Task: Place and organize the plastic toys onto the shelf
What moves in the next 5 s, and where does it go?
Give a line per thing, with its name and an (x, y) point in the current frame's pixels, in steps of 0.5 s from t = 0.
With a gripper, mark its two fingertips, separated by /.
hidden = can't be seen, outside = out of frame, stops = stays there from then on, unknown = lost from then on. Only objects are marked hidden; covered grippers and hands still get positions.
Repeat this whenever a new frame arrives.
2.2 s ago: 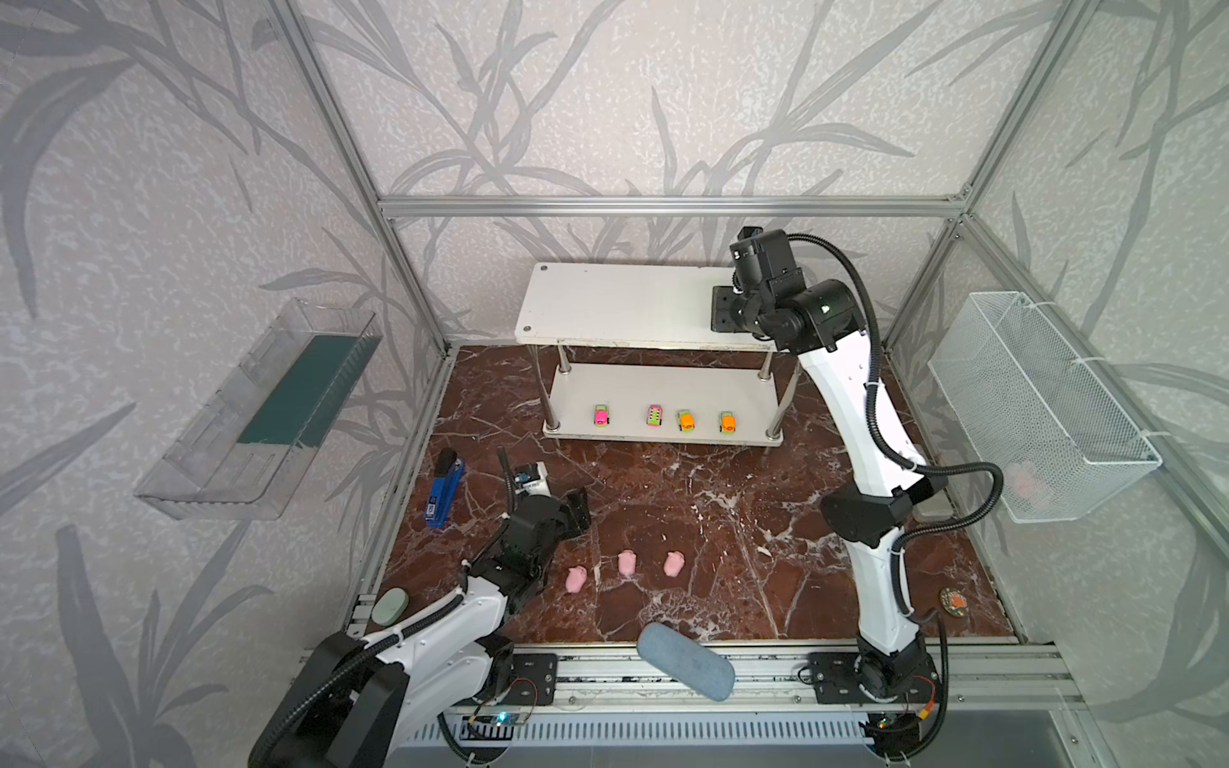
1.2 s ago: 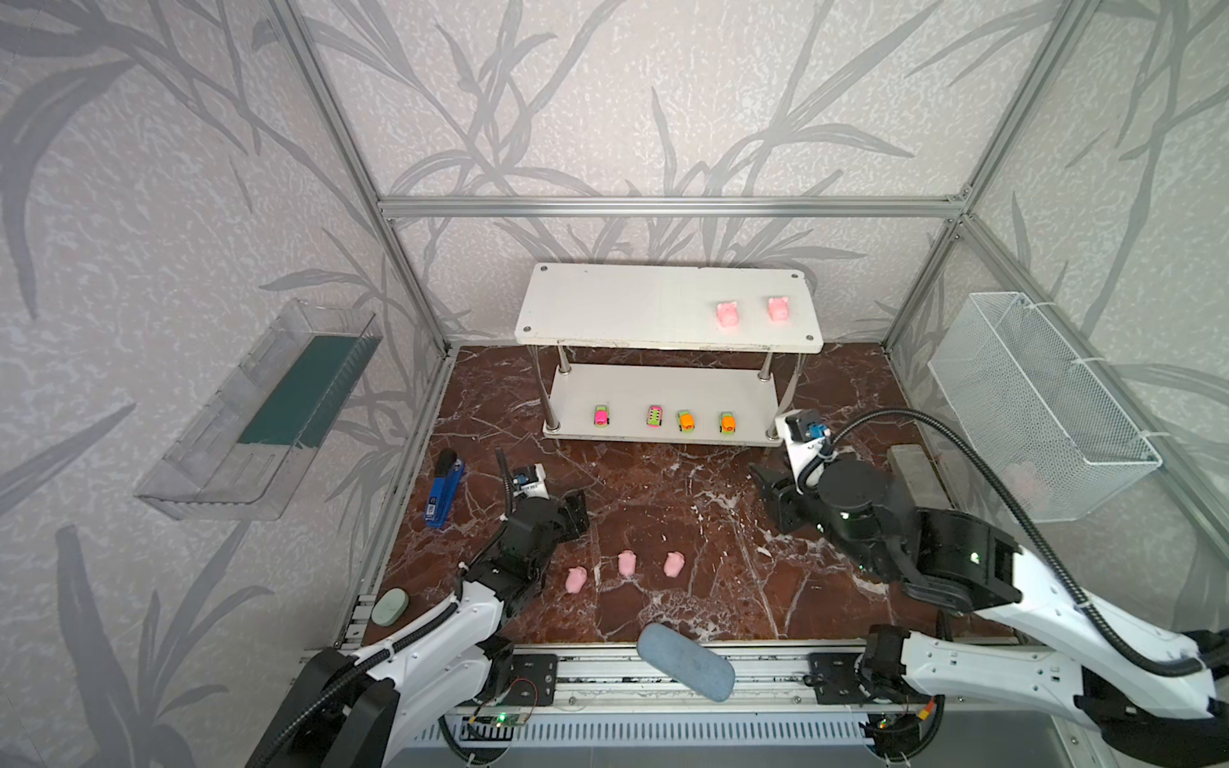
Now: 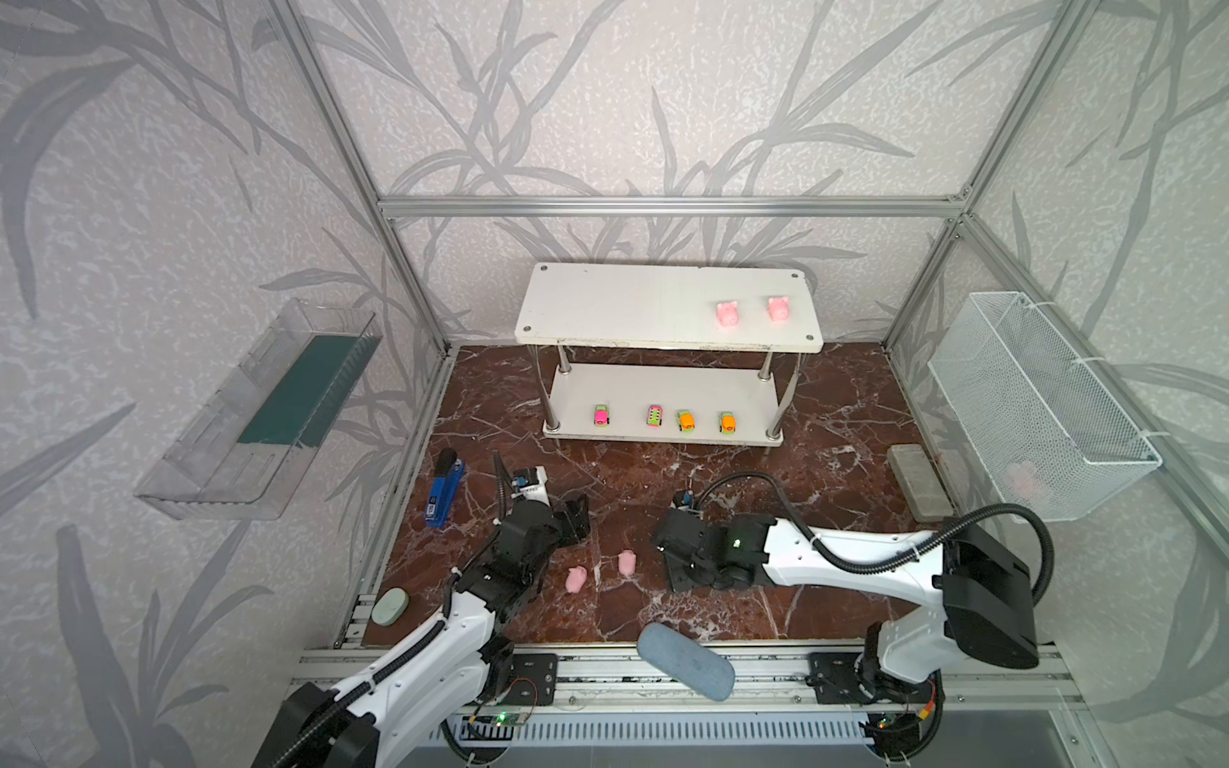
left gripper: (565, 497)/(586, 501) (608, 525)/(625, 535) (645, 550)/(663, 566) (663, 560)/(686, 579) (663, 556)/(689, 573) (663, 556)/(688, 569) (665, 558)/(685, 568) (674, 539)/(692, 549) (660, 457)/(680, 465) (659, 366)/(680, 372) (667, 314)/(688, 320)
right gripper: (663, 570)/(686, 557) (715, 561)/(734, 544) (765, 550)/(780, 532) (793, 545)/(808, 528) (794, 547)/(809, 530) (790, 546)/(805, 529) (786, 544)/(802, 527) (785, 543)/(801, 526) stops

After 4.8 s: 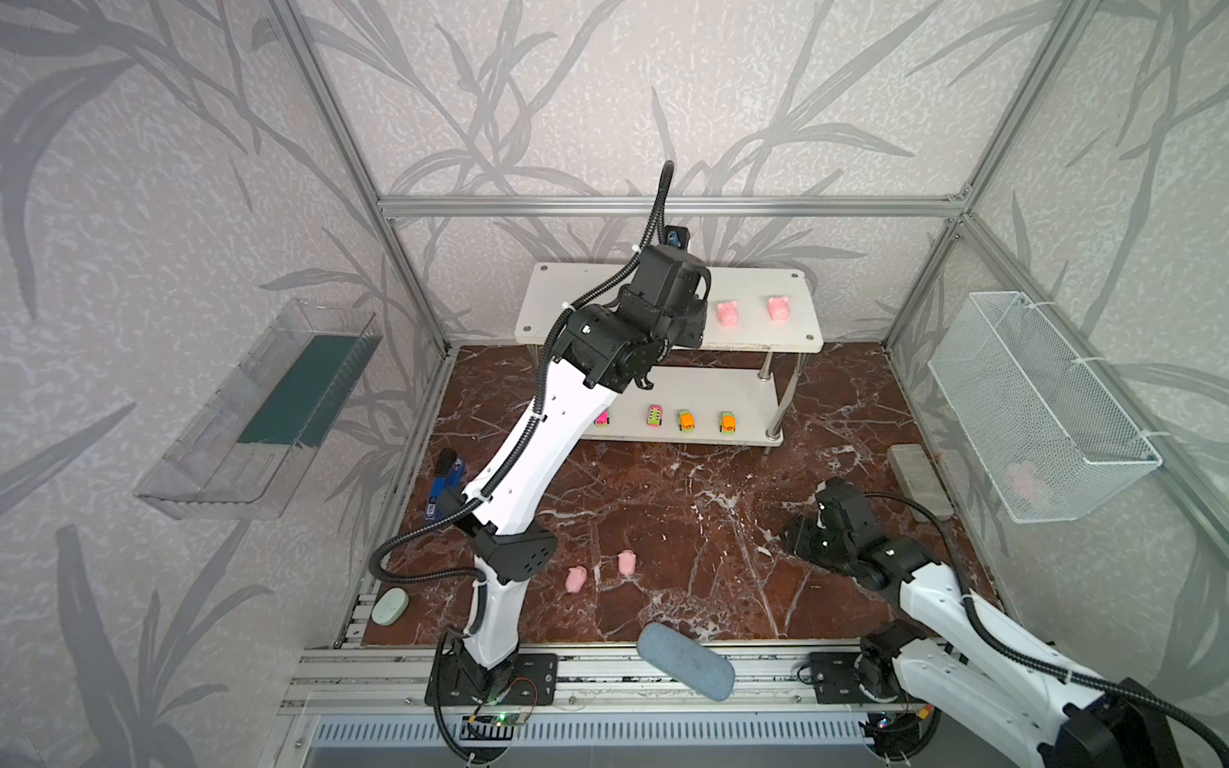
left gripper: (670, 321)/(691, 326) (664, 308)/(686, 314) (664, 305)/(686, 311) (661, 301)/(683, 307) (660, 300)/(683, 305) (654, 296)/(681, 302) (644, 288)/(675, 293) (606, 317)/(640, 323) (557, 439)/(587, 444) (556, 542)/(585, 550) (554, 568)/(583, 576)
right gripper: (782, 536)/(797, 518) (781, 535)/(796, 518) (778, 534)/(793, 516) (778, 534)/(793, 516) (778, 533)/(793, 515) (778, 531)/(793, 514) (778, 530)/(793, 513) (777, 529)/(792, 512) (771, 525)/(787, 508) (767, 520)/(782, 503) (762, 521)/(777, 504)

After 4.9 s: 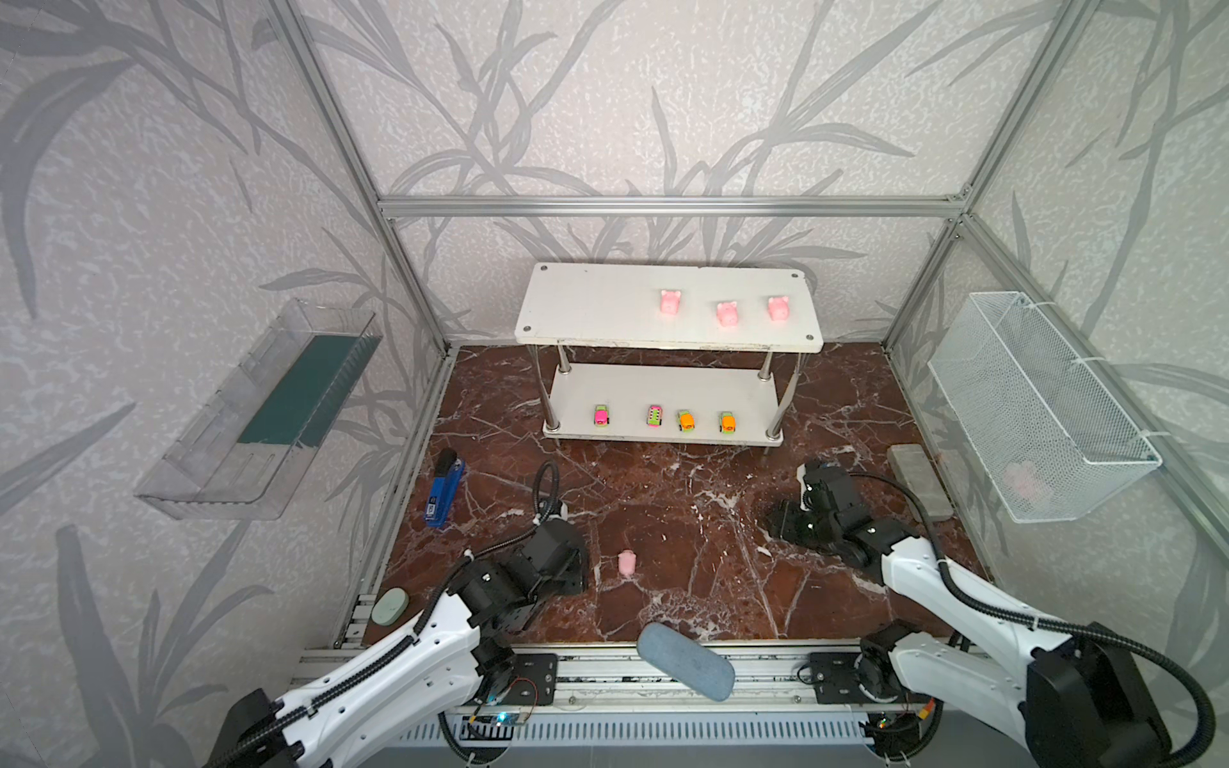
left gripper: (553, 566)/(582, 574) (559, 574)/(588, 582) (566, 576)/(586, 582) (566, 576)/(586, 582) (575, 527)/(594, 533) (592, 440)/(613, 445) (607, 341)/(628, 344) (622, 304)/(643, 308) (612, 298)/(633, 302) stops

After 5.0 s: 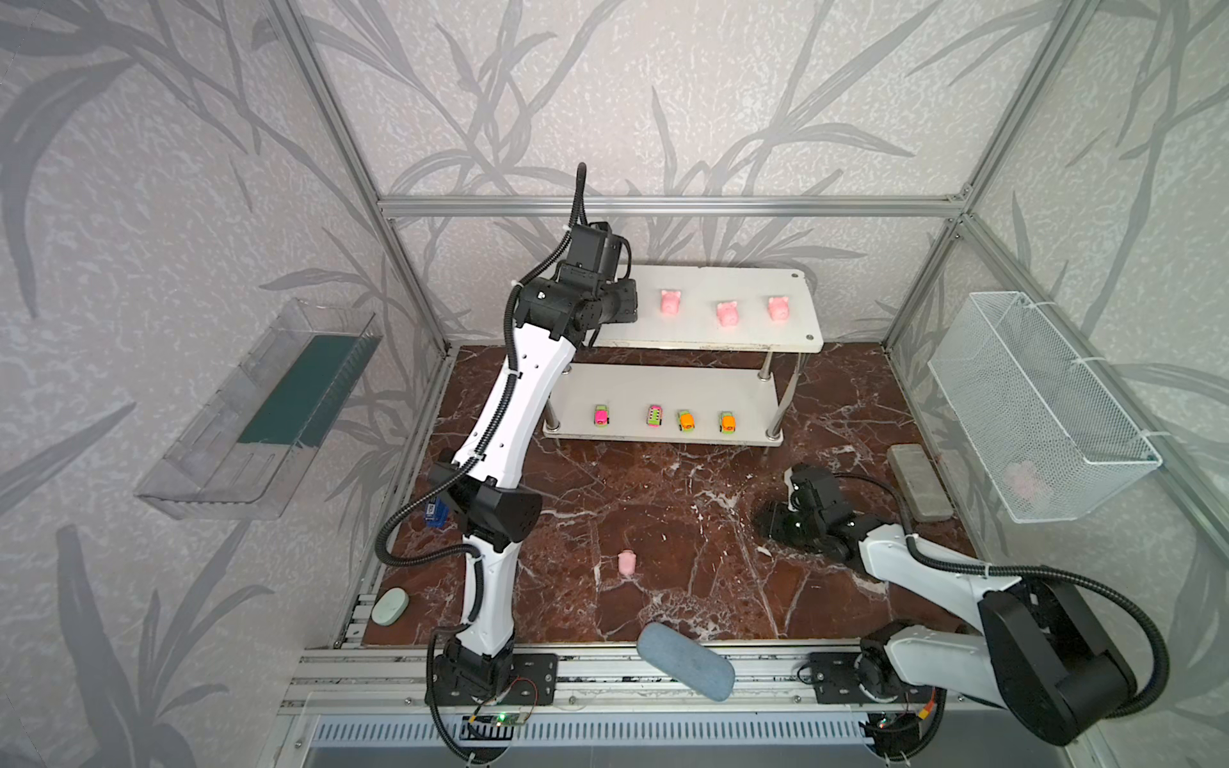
left gripper: (609, 296)/(630, 300) (608, 295)/(629, 299) (607, 294)/(628, 298) (606, 294)/(629, 298) (601, 292)/(630, 296) (590, 291)/(619, 295) (573, 378)/(603, 383) (590, 479)/(618, 486) (611, 530)/(637, 541) (618, 552)/(643, 564) (617, 556)/(641, 568)

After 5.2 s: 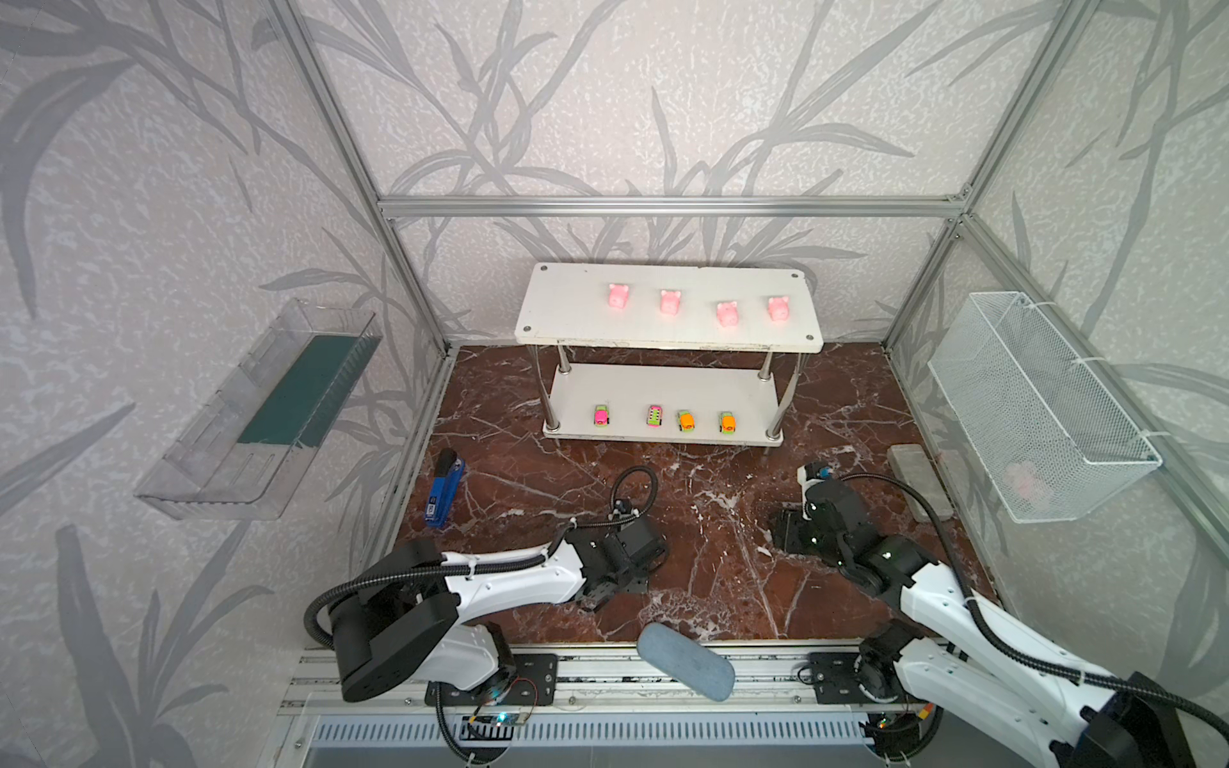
left gripper: (616, 557)/(639, 568) (618, 559)/(636, 566) (616, 550)/(633, 558) (587, 506)/(605, 513) (560, 417)/(580, 421) (561, 345)/(582, 348) (563, 298)/(584, 302) (557, 293)/(578, 297) stops

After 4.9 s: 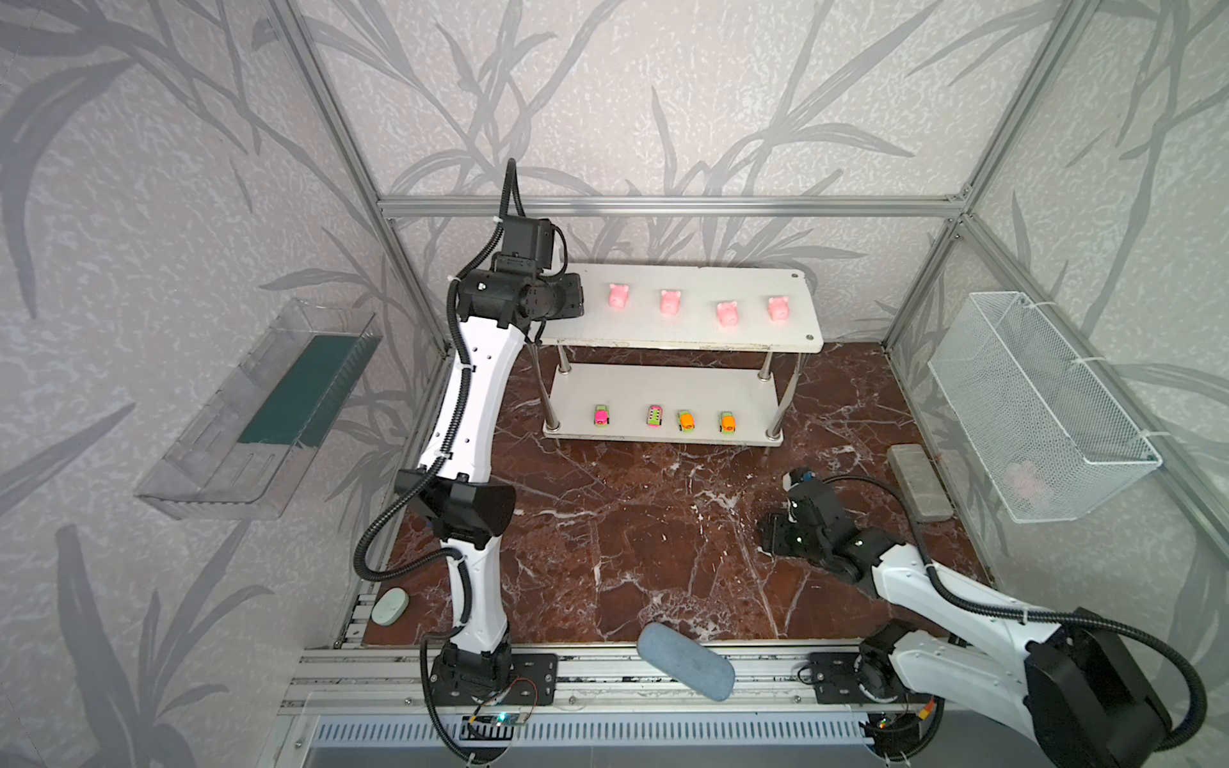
left gripper: (553, 290)/(582, 296) (545, 280)/(574, 286) (521, 311)/(552, 314) (537, 415)/(563, 419) (572, 466)/(595, 470) (581, 455)/(602, 461) (585, 457)/(606, 463) stops
right gripper: (757, 532)/(772, 515) (757, 532)/(772, 515) (754, 530)/(769, 513) (737, 519)/(752, 502) (698, 494)/(713, 478) (672, 469)/(686, 454) (673, 452)/(691, 441) (677, 438)/(697, 431) (674, 432)/(695, 426) (676, 422)/(697, 418) (678, 420)/(697, 417)

